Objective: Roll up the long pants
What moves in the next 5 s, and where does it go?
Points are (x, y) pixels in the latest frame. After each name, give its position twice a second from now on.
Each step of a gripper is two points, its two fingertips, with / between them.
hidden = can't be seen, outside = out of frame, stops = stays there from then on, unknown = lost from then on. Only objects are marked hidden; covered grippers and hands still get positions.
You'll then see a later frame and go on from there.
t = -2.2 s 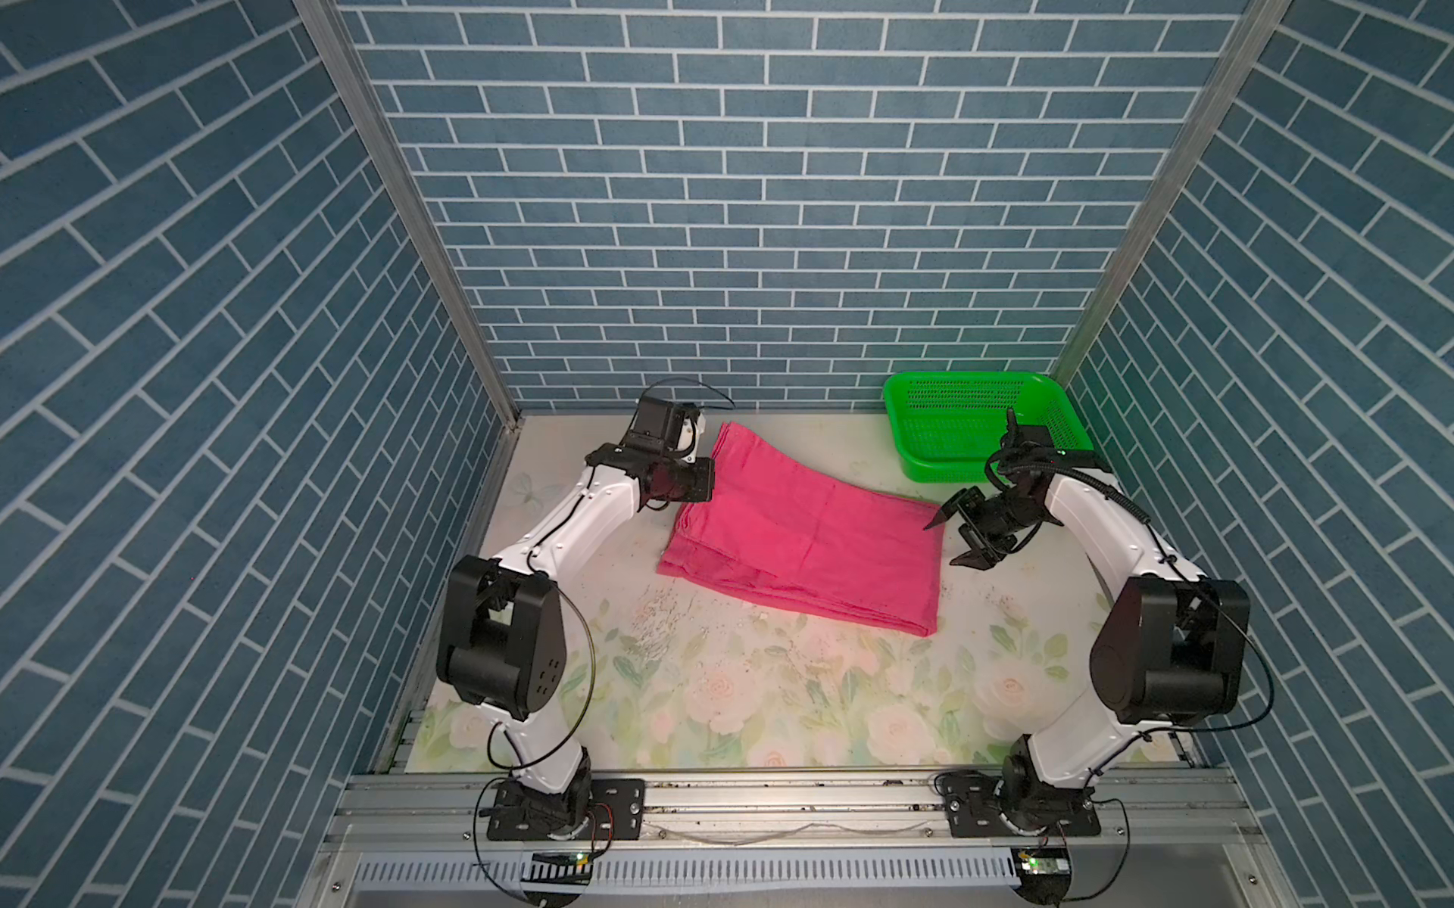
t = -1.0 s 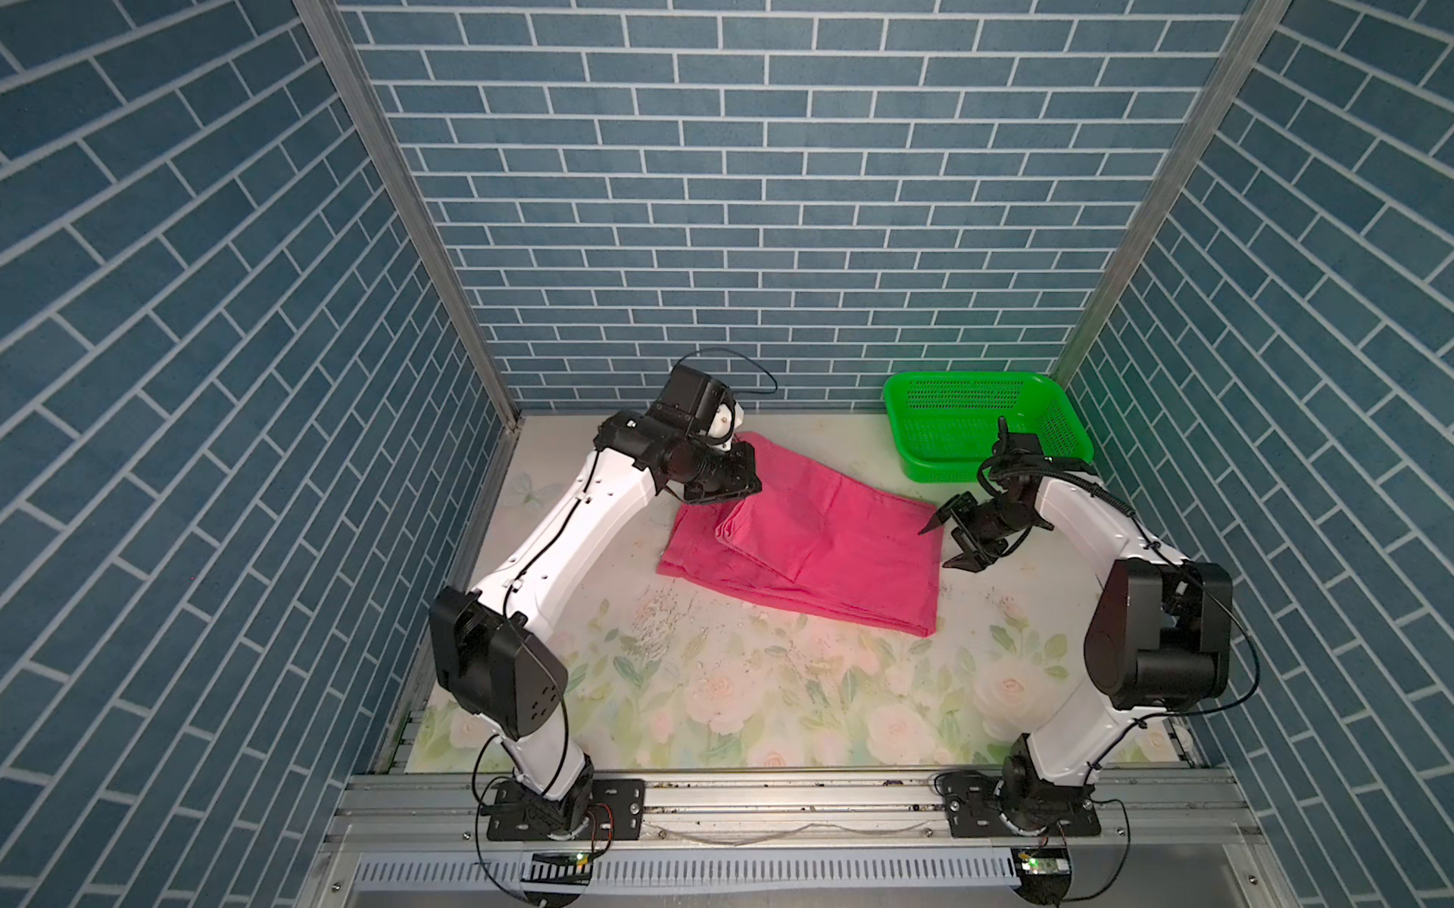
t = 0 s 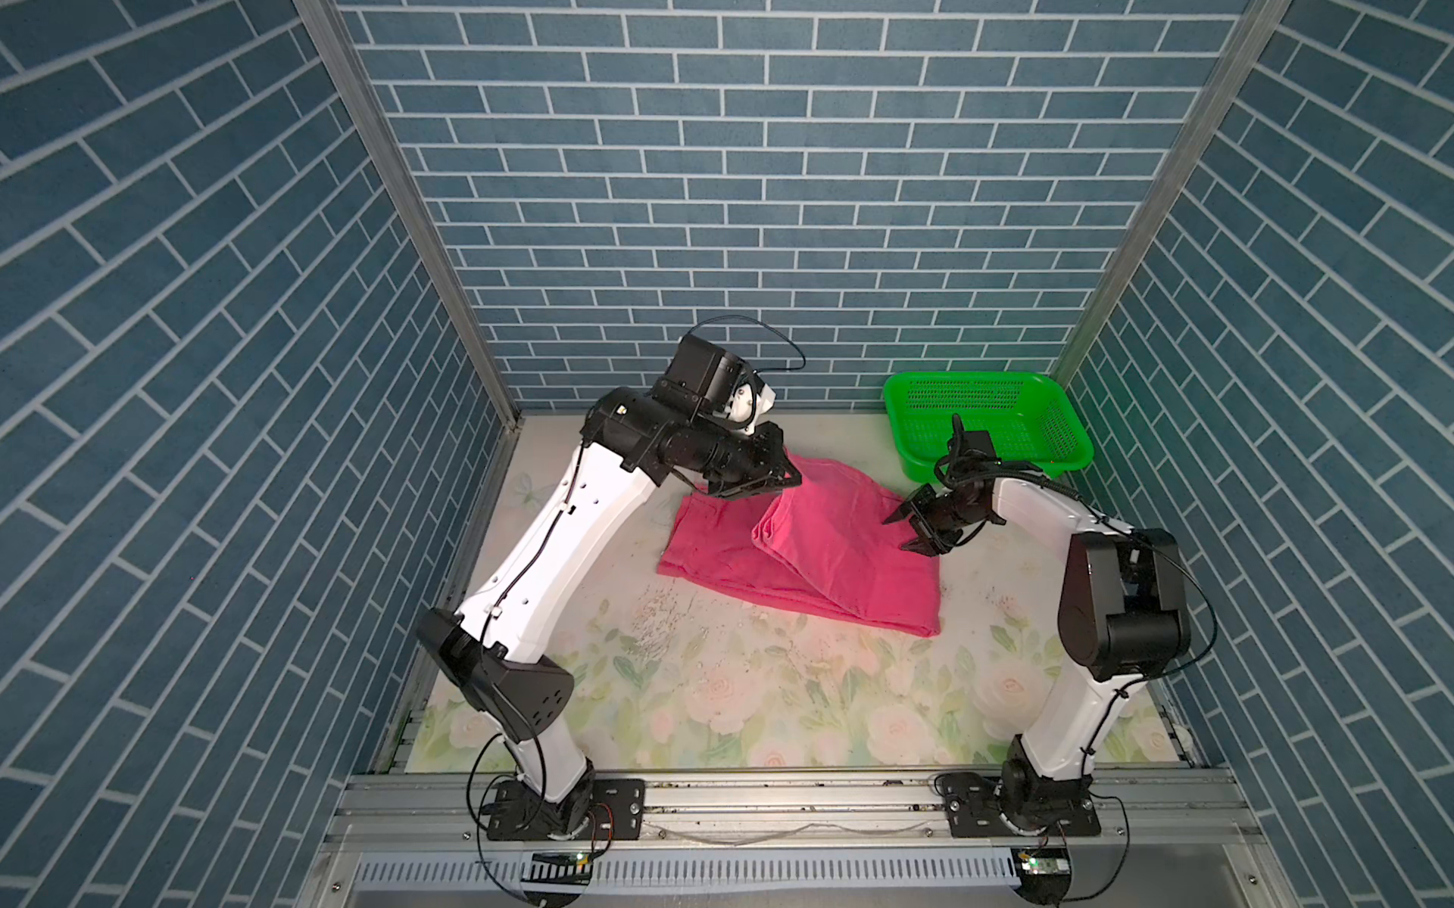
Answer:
robot's left gripper: (796, 481)/(800, 480) (786, 494)/(790, 494) (722, 521)/(725, 521) (686, 522)/(690, 523) (681, 512)/(685, 513) (630, 504)/(662, 509) (655, 448)/(679, 446) (711, 549)/(722, 549) (717, 558)/(727, 559) (720, 517)/(731, 517) (754, 460)/(765, 458)
robot's right gripper: (886, 522)/(902, 545) (898, 552)/(913, 569) (902, 564)/(916, 578) (903, 565)/(917, 579) (902, 566)/(917, 580) (902, 568)/(917, 581) (894, 557)/(914, 578) (893, 538)/(910, 557) (892, 541)/(906, 556) (889, 566)/(903, 578) (838, 595)/(855, 603)

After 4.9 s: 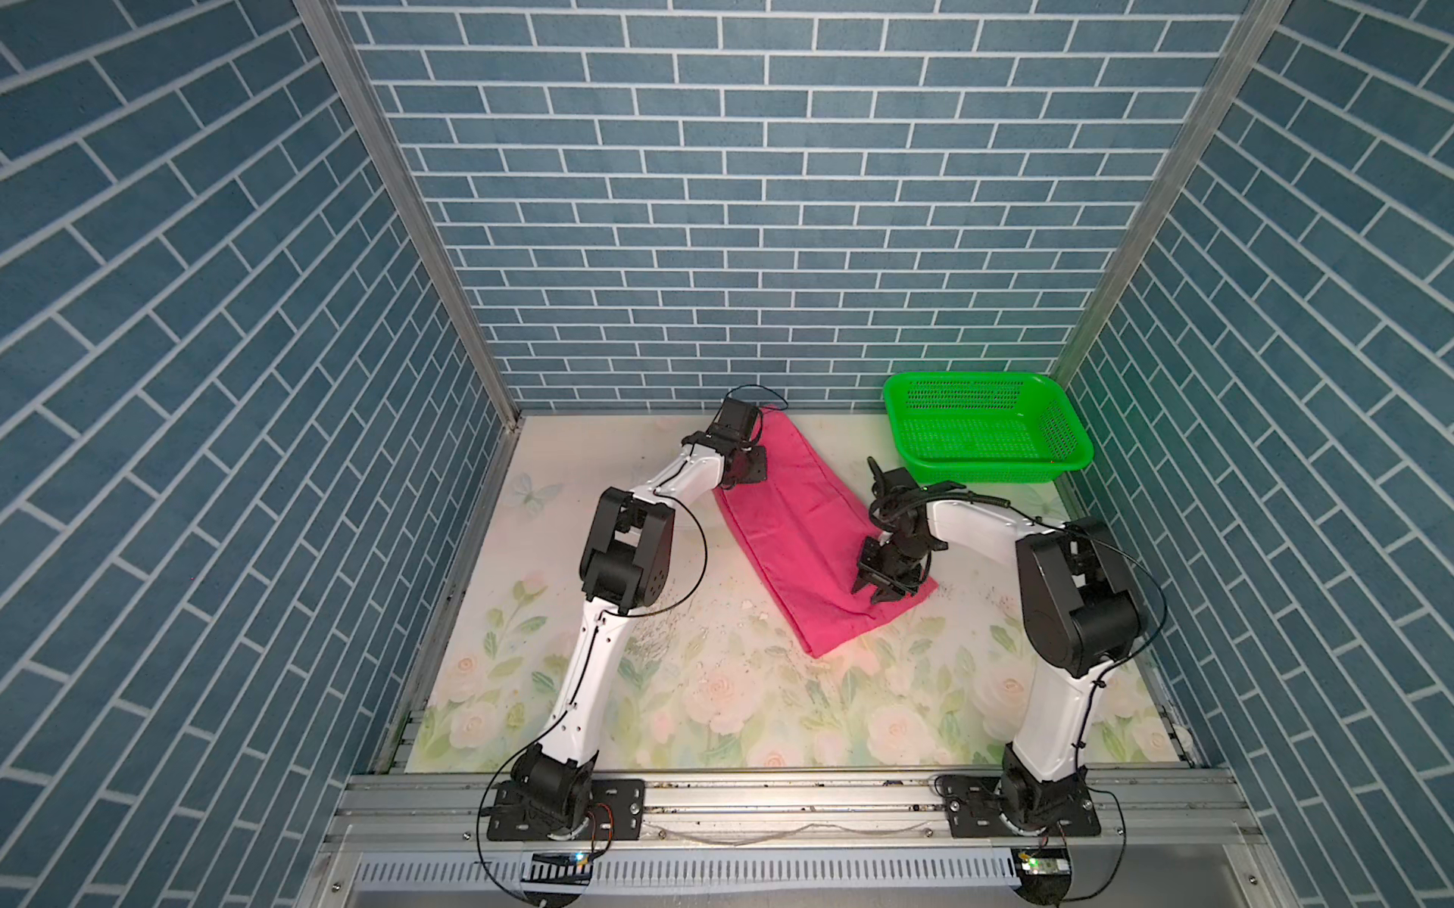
robot's left gripper: (747, 468)/(758, 468) (774, 433)/(788, 427) (701, 456)/(750, 437) (707, 624)/(745, 582) (747, 656)/(768, 607) (756, 641)/(768, 598) (754, 620)/(757, 597) (766, 608)/(777, 585) (763, 625)/(779, 595) (732, 628)/(757, 587) (704, 581)/(737, 543)
robot's right gripper: (852, 592)/(868, 601) (792, 582)/(821, 596) (861, 535)/(895, 560) (896, 613)/(919, 644) (894, 589)/(915, 618) (896, 588)/(916, 615) (898, 583)/(916, 609) (850, 602)/(870, 629) (848, 588)/(861, 619) (831, 591)/(832, 593) (846, 617)/(848, 621)

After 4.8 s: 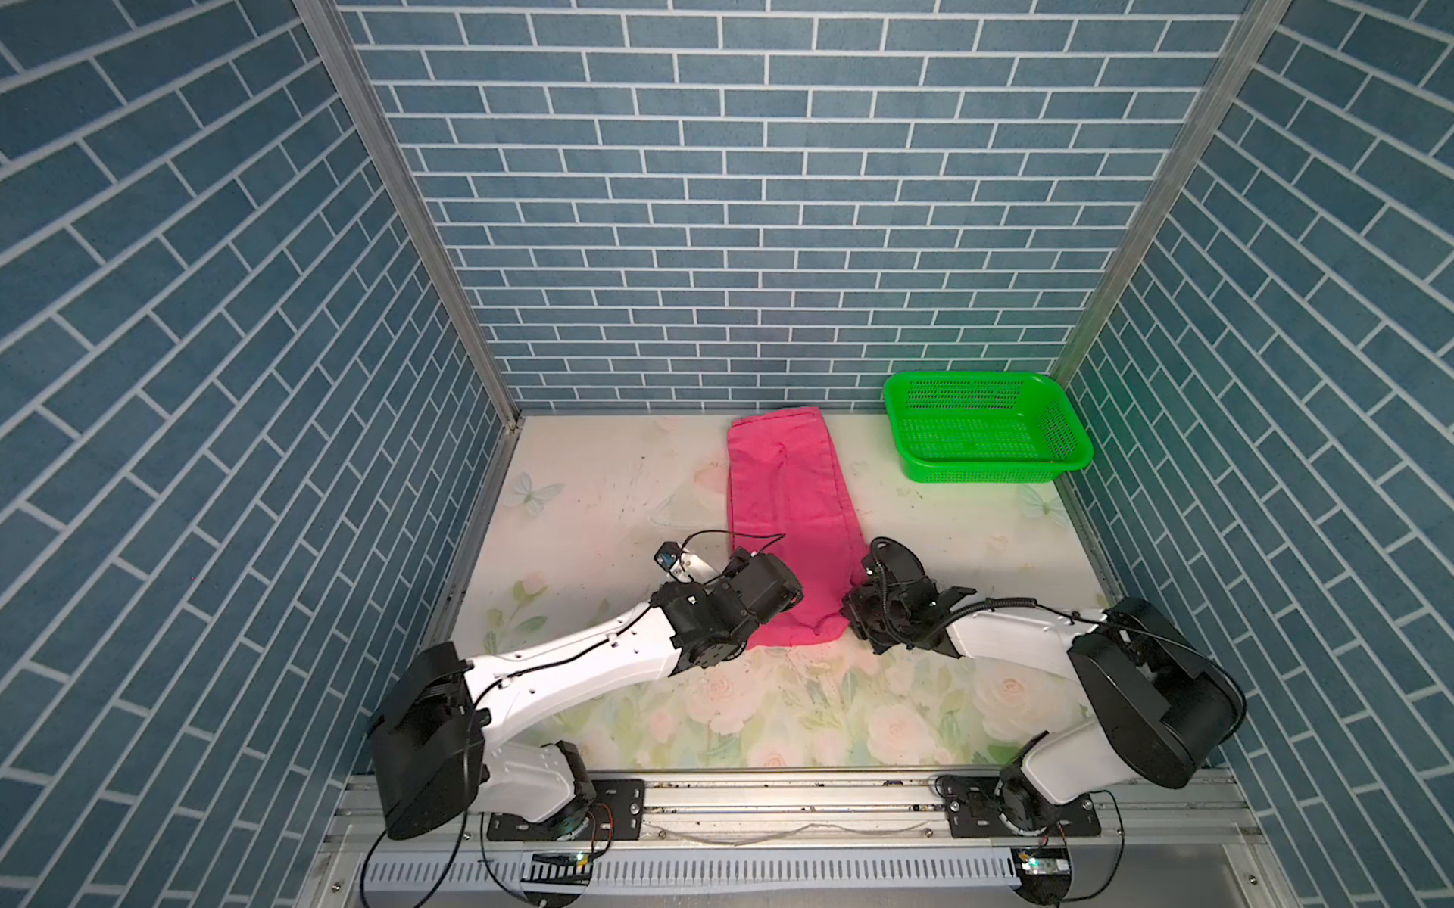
robot's left gripper: (721, 599)/(752, 560) (685, 577)/(721, 540) (670, 579)/(707, 543) (672, 582)/(711, 548) (693, 590)/(728, 555) (663, 571)/(698, 535) (691, 634)/(718, 592) (729, 658)/(747, 612) (721, 645)/(726, 623) (724, 549)/(730, 542) (684, 579)/(707, 557)
robot's right gripper: (842, 612)/(844, 616) (848, 614)/(851, 618) (849, 580)/(852, 583) (864, 565)/(867, 568) (869, 592)/(872, 595) (775, 602)/(815, 637) (827, 532)/(871, 580) (873, 525)/(919, 570) (884, 520)/(937, 546) (900, 562)/(953, 562) (861, 613)/(901, 580)

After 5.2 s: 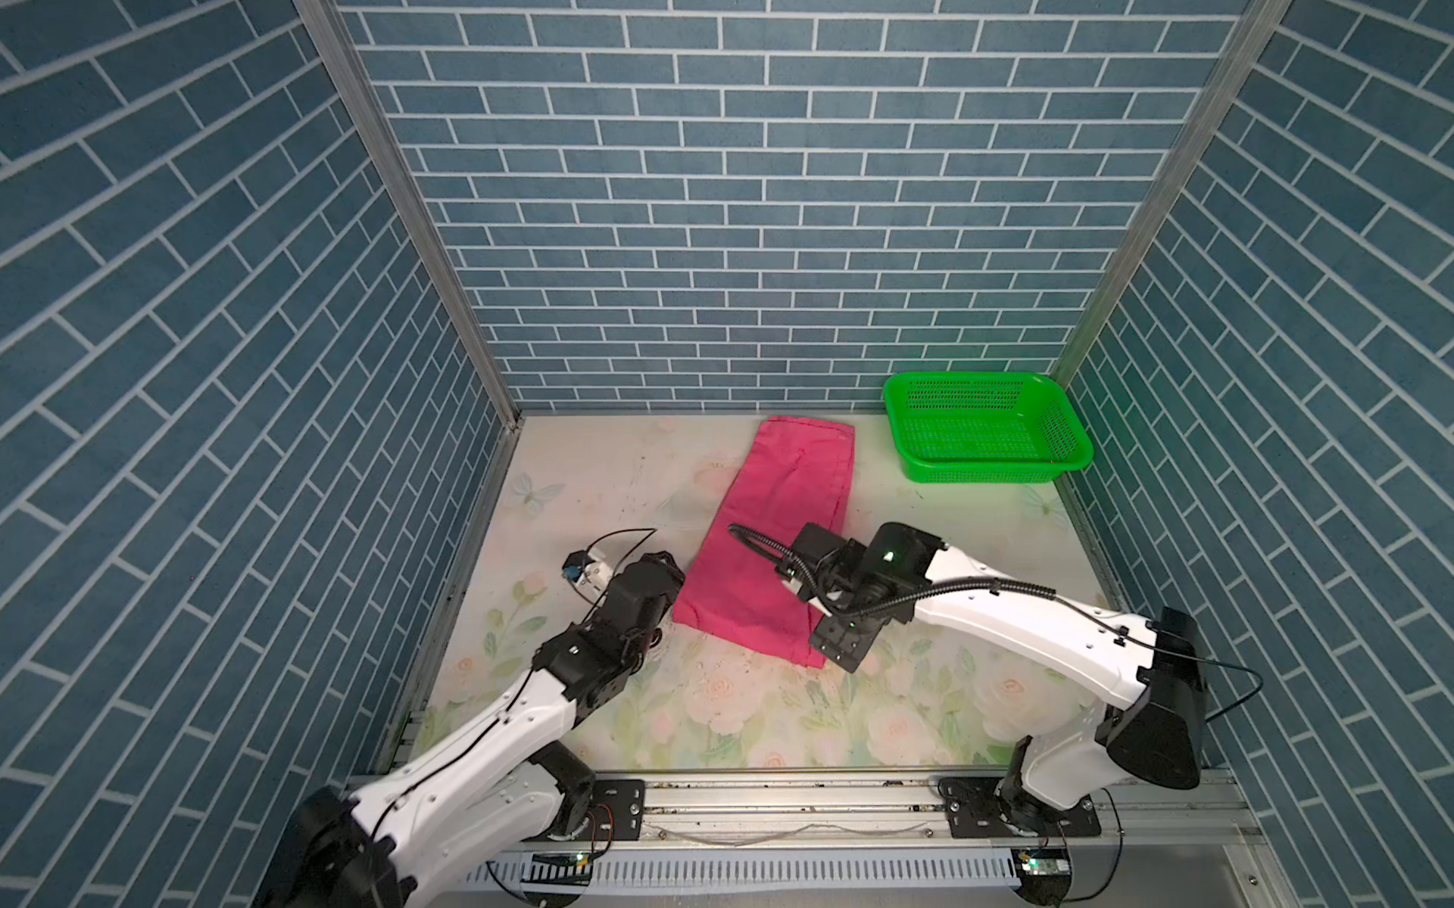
pink long pants: (775, 543) (775, 543) (775, 543) (777, 543) (772, 556) (769, 571) (766, 585) stops
robot's left gripper: (649, 585)/(669, 555) (613, 608)/(629, 574) (608, 615)/(627, 581) (609, 605)/(630, 572) (584, 590)/(607, 557) (591, 586)/(617, 557) (621, 604)/(641, 578) (672, 626)/(692, 600) (681, 616)/(700, 589) (694, 602)/(713, 576) (671, 630)/(692, 605)
robot's right gripper: (833, 647)/(862, 600) (776, 716)/(786, 659) (771, 678)/(779, 623) (782, 634)/(784, 623) (768, 658)/(770, 654) (741, 674)/(742, 673) (756, 657)/(758, 657) (762, 669)/(764, 669) (766, 666)/(768, 666) (769, 664)/(772, 664) (781, 669)/(790, 666)

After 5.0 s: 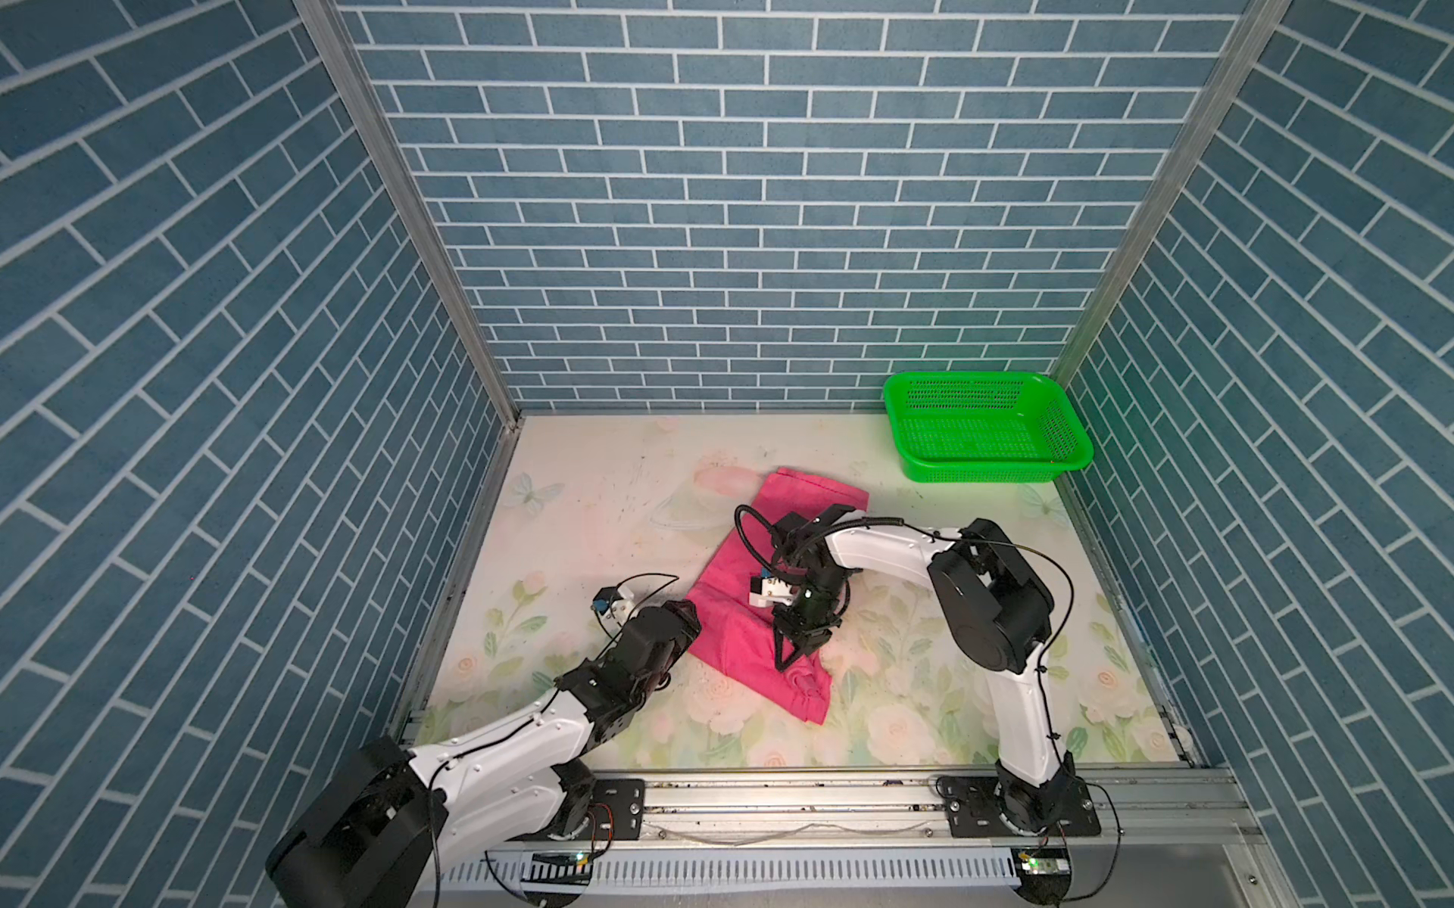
pink long pants: (770, 592) (772, 588) (773, 584) (774, 581) (773, 583) (772, 582) (774, 570) (777, 561) (768, 627) (770, 622) (778, 617)
robot's left gripper: (671, 630)/(692, 605) (664, 635)/(688, 612) (626, 596)/(646, 570) (664, 629)/(684, 606) (588, 543)/(609, 516) (588, 558)/(613, 533) (593, 561)/(618, 536) (601, 561)/(626, 537) (601, 569)/(626, 547) (603, 577)/(629, 556) (627, 597)/(648, 576)
robot's right gripper: (781, 669)/(790, 666) (818, 607)/(834, 599) (800, 666)/(812, 635) (825, 684)/(841, 652) (775, 712)/(783, 678) (765, 711)/(770, 679) (780, 679)/(779, 650) (787, 658)/(787, 654) (757, 728)/(759, 723) (765, 697)/(768, 695) (775, 668)/(777, 669)

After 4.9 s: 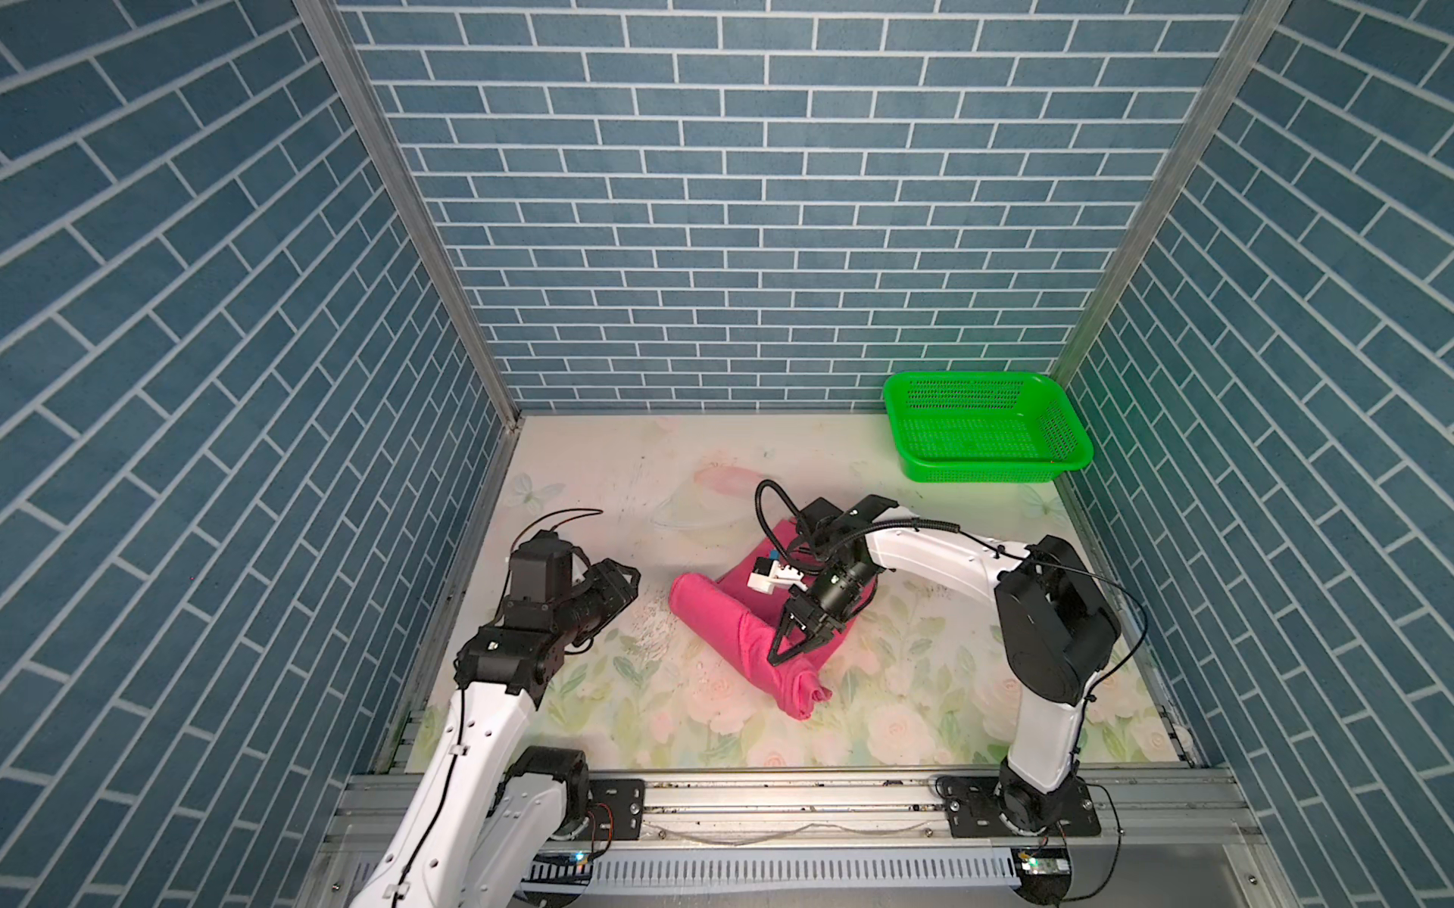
pink long pants: (777, 617) (782, 617) (785, 614) (788, 611) (795, 608) (793, 595) (789, 593) (788, 592) (789, 586) (795, 561) (782, 629)
robot's left gripper: (617, 594)/(639, 573) (716, 611)/(738, 595) (713, 601)/(734, 585) (733, 601)/(756, 587) (762, 585)/(784, 574) (774, 553)/(794, 541) (732, 488)/(751, 476) (582, 424)/(602, 406) (590, 483)/(610, 465) (594, 492)/(615, 475) (594, 504)/(615, 488)
robot's right gripper: (771, 663)/(773, 664) (778, 664)/(780, 665) (787, 652)/(789, 653) (792, 648)/(795, 650) (812, 609)/(843, 588) (815, 654)/(836, 616) (742, 696)/(761, 652) (763, 706)/(776, 666) (765, 682)/(775, 644) (793, 635)/(794, 631) (761, 694)/(765, 688)

